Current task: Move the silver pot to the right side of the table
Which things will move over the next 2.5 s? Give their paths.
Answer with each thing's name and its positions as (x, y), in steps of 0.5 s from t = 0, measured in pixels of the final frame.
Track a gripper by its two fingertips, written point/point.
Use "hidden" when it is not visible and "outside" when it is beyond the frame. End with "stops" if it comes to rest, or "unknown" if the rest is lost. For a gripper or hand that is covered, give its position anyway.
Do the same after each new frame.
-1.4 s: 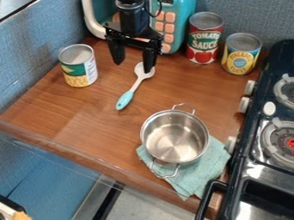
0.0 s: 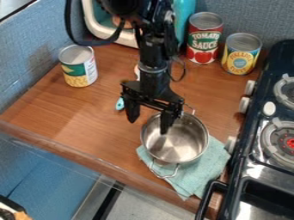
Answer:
silver pot: (175, 140) (175, 140) (162, 126) (116, 100) (91, 103) (90, 103)
black robot gripper: (132, 122)/(164, 134) (138, 134)/(149, 139) (128, 119)/(135, 123) (81, 100)/(87, 102) (61, 103)/(67, 106) (58, 106)/(66, 109)

